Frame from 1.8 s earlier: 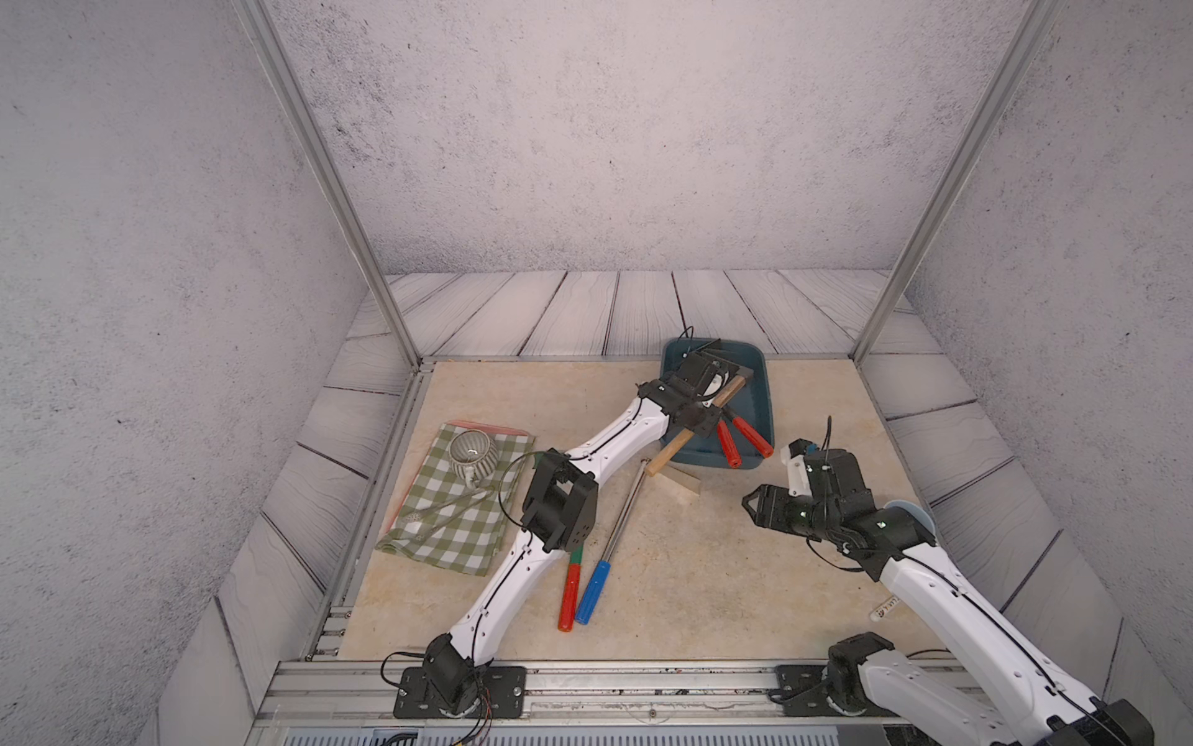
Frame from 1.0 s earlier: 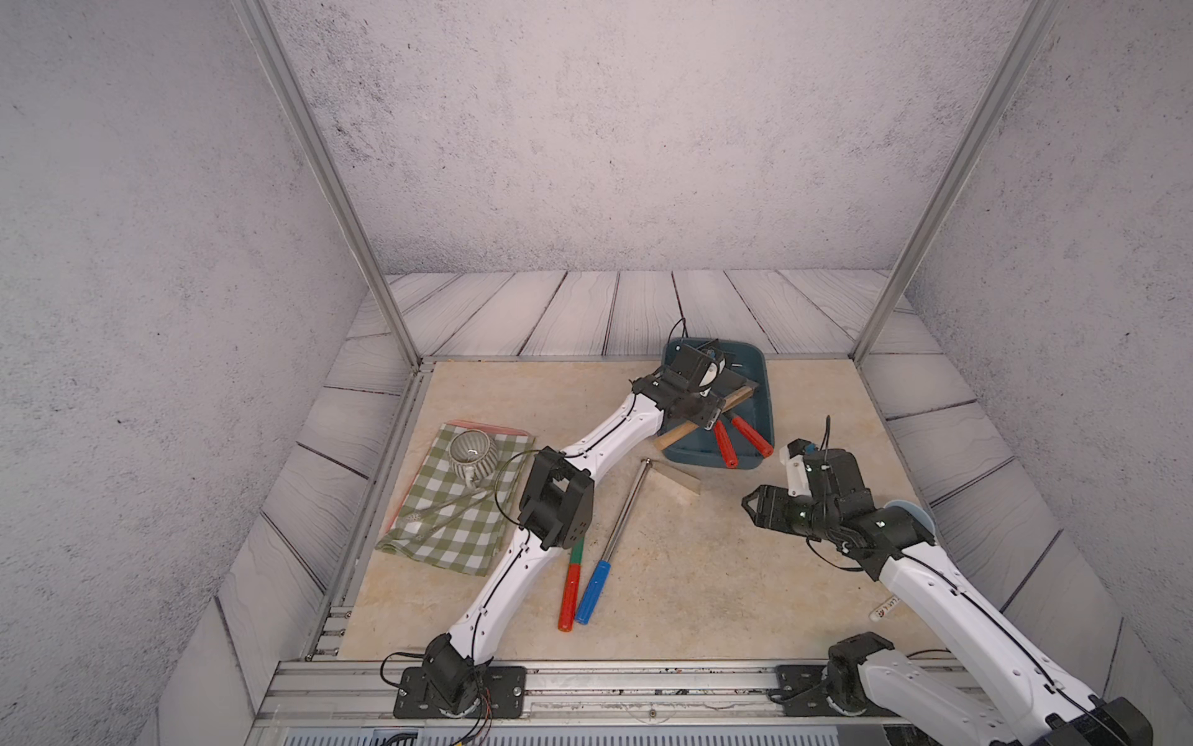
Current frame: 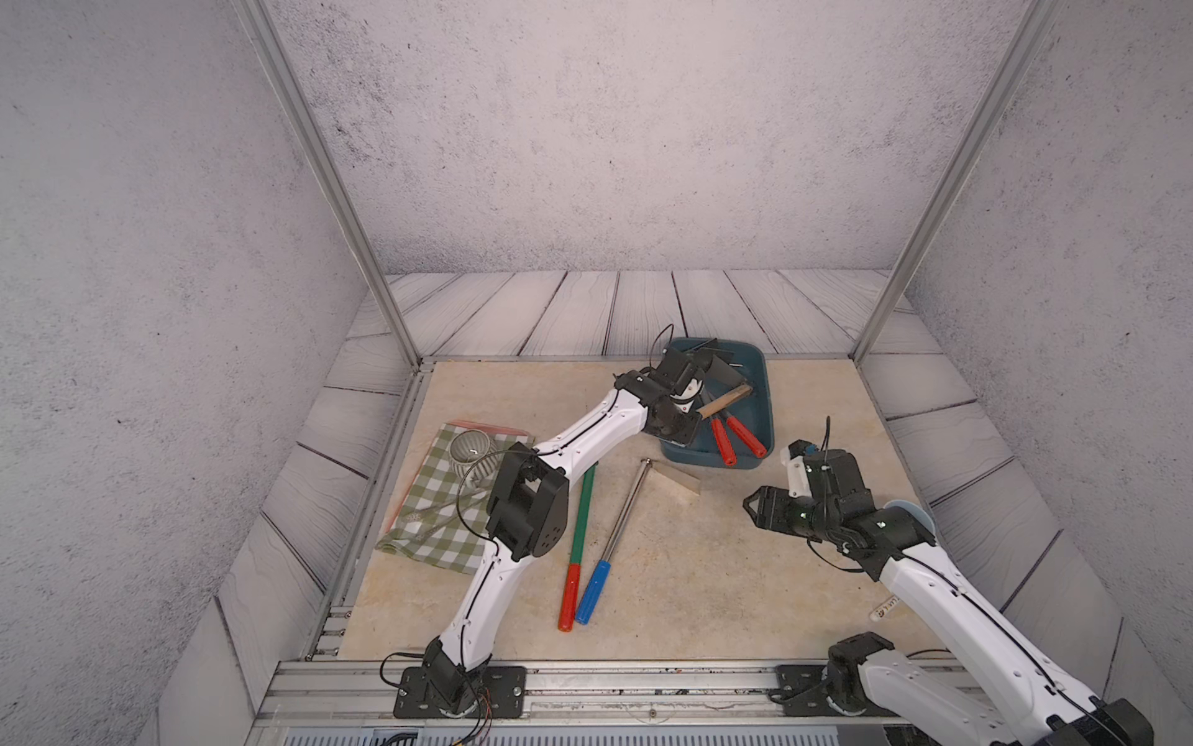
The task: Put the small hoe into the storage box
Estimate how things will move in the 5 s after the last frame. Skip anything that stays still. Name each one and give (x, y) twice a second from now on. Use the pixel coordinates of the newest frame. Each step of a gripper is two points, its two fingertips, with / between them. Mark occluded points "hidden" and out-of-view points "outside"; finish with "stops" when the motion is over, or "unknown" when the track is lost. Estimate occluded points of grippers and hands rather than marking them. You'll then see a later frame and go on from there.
robot's left gripper: (683, 433)/(693, 437) (695, 436)/(705, 439) (716, 443)/(726, 445) (703, 438)/(728, 445) (667, 429)/(694, 437) (626, 483)/(649, 492) (620, 508)/(645, 516) (617, 520)/(640, 528) (614, 527)/(637, 535) (616, 533)/(633, 538) (615, 537)/(626, 540)
robot's right gripper: (745, 503)/(773, 509) (744, 504)/(772, 510) (747, 504)/(775, 510) (747, 503)/(775, 509) (746, 501)/(774, 507) (740, 500)/(767, 505) (727, 499)/(751, 502) stops

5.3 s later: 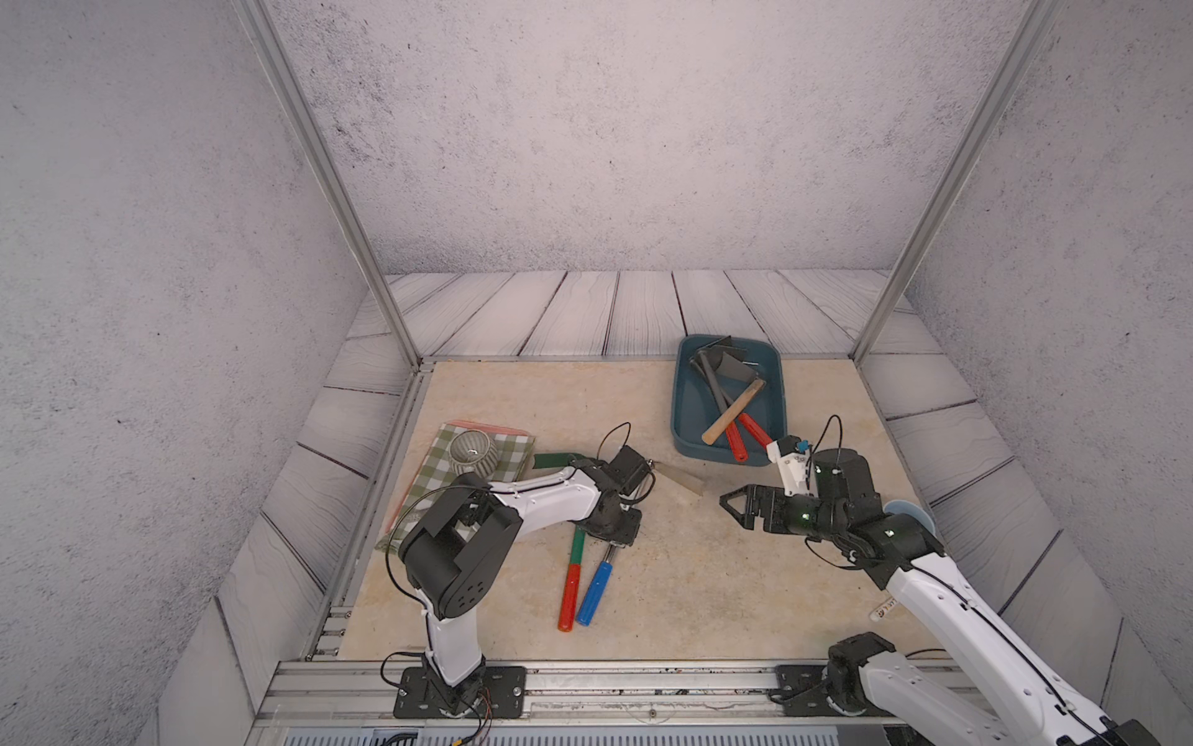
blue-handled steel hoe: (623, 532) (617, 523) (617, 498) (619, 511) (620, 515) (622, 517) (621, 516) (617, 509) (617, 485) (623, 448) (652, 427)
robot's left gripper: (615, 536)/(625, 540) (609, 524)/(621, 528) (607, 499)/(618, 502) (609, 514)/(620, 517) (610, 520)/(621, 522) (612, 511)/(625, 514) (614, 510)/(624, 512) (608, 504)/(618, 506) (611, 486)/(621, 488) (617, 444)/(628, 445) (649, 425)/(659, 425)

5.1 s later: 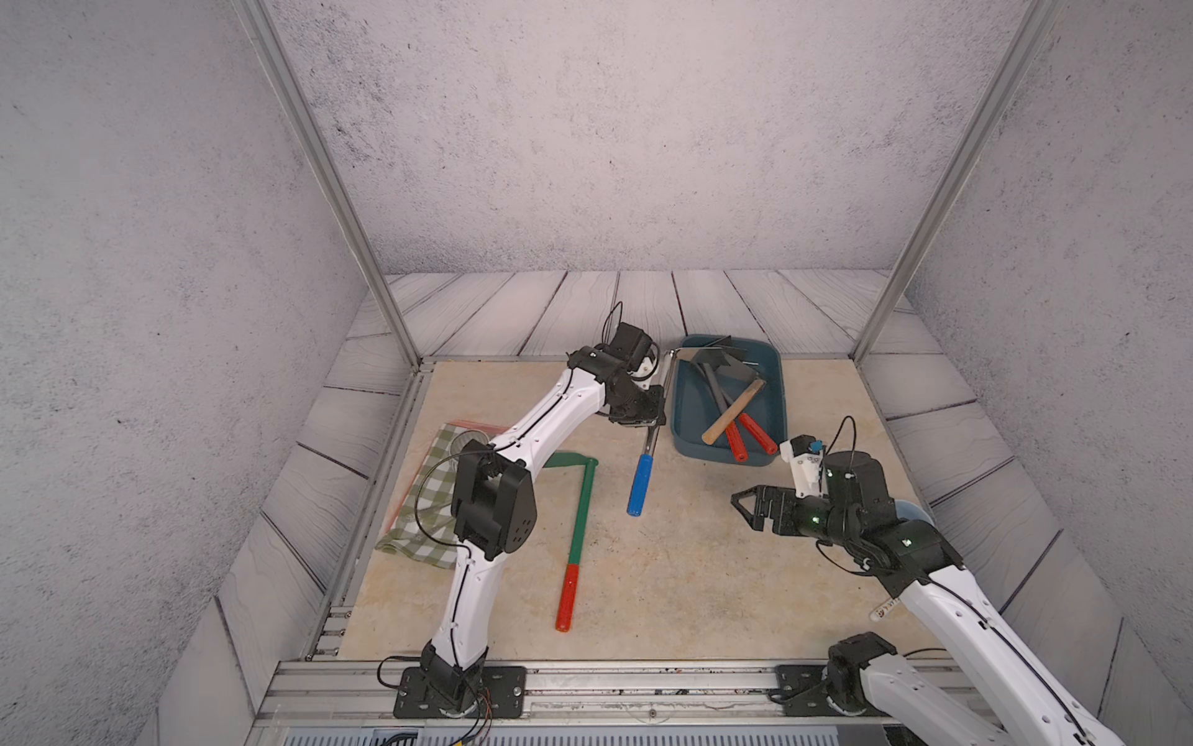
blue-handled steel hoe: (658, 423) (678, 423) (685, 421) (690, 419) (692, 413) (692, 406) (692, 409) (696, 416) (703, 423) stops
robot's left gripper: (655, 422)/(665, 421) (678, 425)/(687, 422) (691, 422)/(699, 417) (689, 428)/(696, 423) (690, 423)/(696, 416) (688, 412)/(694, 406) (691, 417)/(696, 411) (687, 422)/(702, 408) (682, 422)/(697, 408) (658, 419)/(676, 407) (657, 430)/(678, 422)

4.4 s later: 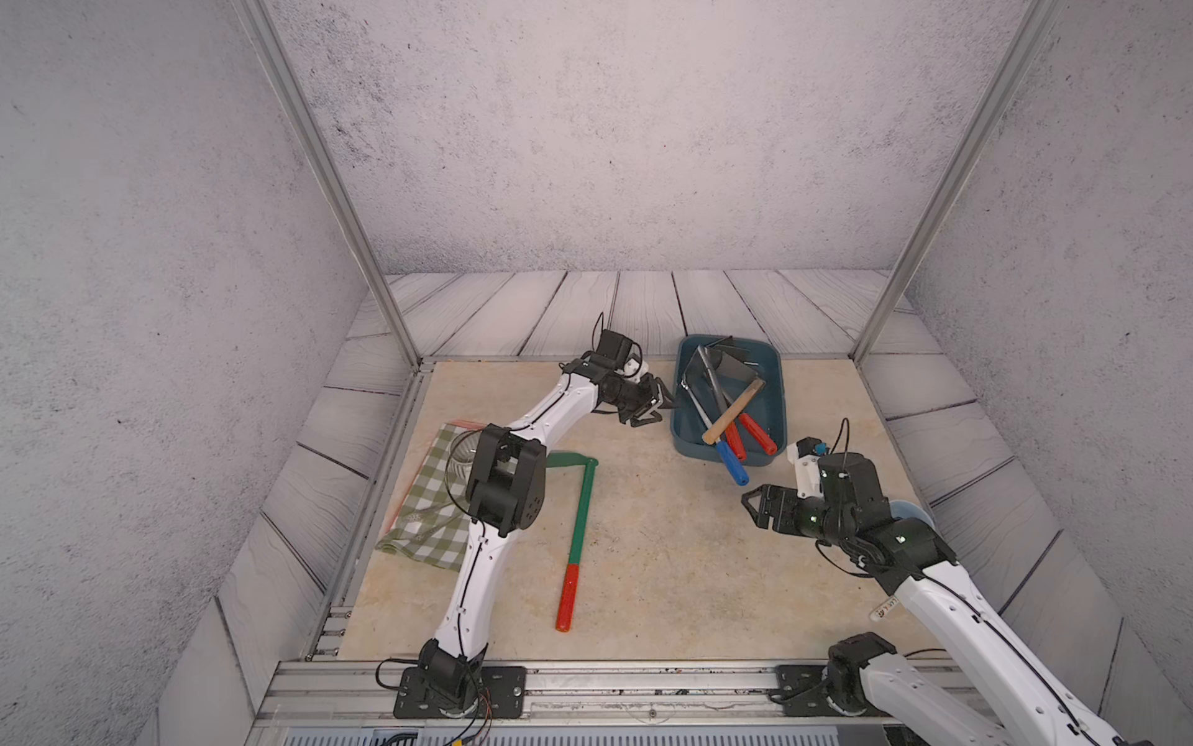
teal storage box: (729, 399) (730, 399) (730, 399) (730, 403) (729, 412) (697, 438) (680, 453) stops
wooden-handled hoe: (734, 405) (734, 405) (734, 405) (735, 408) (736, 418) (706, 446) (692, 463) stops
blue-handled steel hoe: (710, 425) (710, 425) (710, 425) (708, 428) (703, 436) (673, 472) (660, 487) stops
red-handled metal tool: (721, 401) (721, 401) (721, 401) (721, 405) (721, 414) (692, 442) (675, 457) stops
red-handled metal tool: (740, 410) (740, 410) (740, 410) (739, 414) (736, 421) (706, 449) (692, 464) stops
robot's left gripper: (663, 418)/(679, 405) (654, 429)/(674, 420) (662, 429)/(684, 425) (674, 433)/(680, 432) (667, 436)/(671, 436) (634, 470)/(638, 470) (619, 490)/(624, 489) (606, 490)/(635, 487) (572, 488)/(599, 488) (564, 517)/(590, 518) (570, 523)/(593, 524)

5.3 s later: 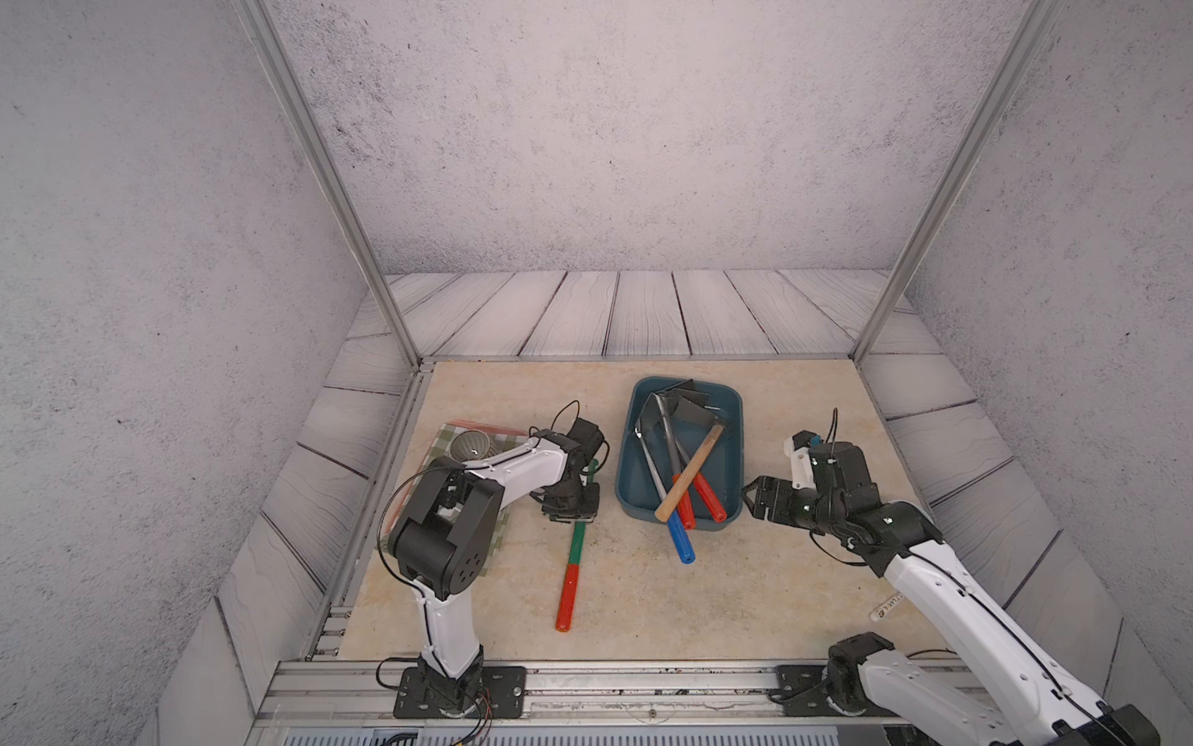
green hoe with red grip: (574, 535) (573, 536) (570, 527) (569, 507) (569, 493) (571, 477) (590, 459) (620, 442) (645, 421) (658, 412) (666, 413)
robot's left gripper: (571, 521)/(589, 522) (576, 522)/(587, 522) (569, 518)/(580, 519) (569, 501)/(580, 503) (573, 482)/(584, 483) (577, 464)/(589, 466) (600, 444)/(612, 447) (634, 431)/(646, 435) (657, 411)/(668, 415) (668, 408)/(679, 412) (675, 408)/(686, 412)

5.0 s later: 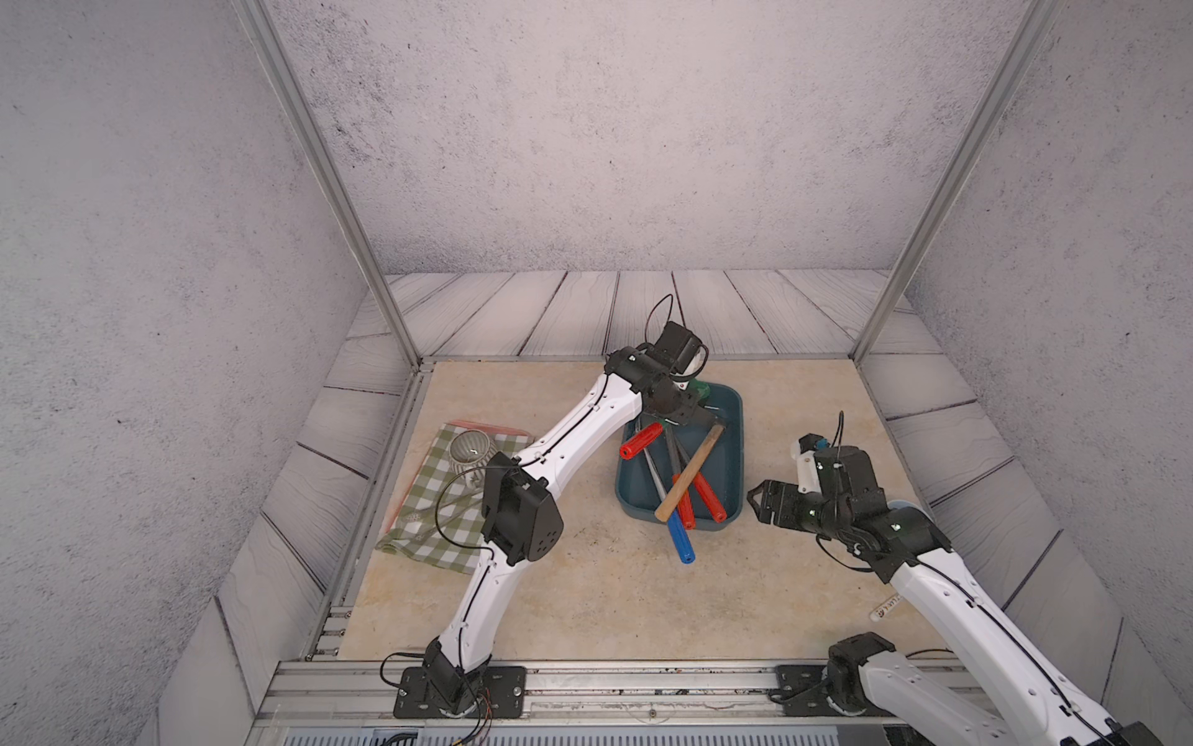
green hoe with red grip: (665, 412) (673, 425) (675, 444) (671, 446) (673, 444) (683, 444) stops
robot's left gripper: (675, 407)/(685, 412) (681, 421)/(691, 425) (683, 436)/(692, 440) (681, 439)/(690, 445) (679, 442)/(688, 447) (682, 436)/(693, 442) (670, 418)/(701, 434) (643, 400)/(677, 417) (570, 409)/(606, 422) (512, 416)/(562, 427) (482, 420)/(533, 422)
robot's right gripper: (749, 496)/(787, 503) (750, 496)/(787, 503) (750, 496)/(788, 504) (750, 496)/(788, 504) (750, 497)/(787, 504) (750, 497)/(787, 504) (749, 497)/(787, 504) (748, 494)/(786, 502) (755, 473)/(801, 481) (751, 450)/(800, 455) (743, 428)/(792, 426)

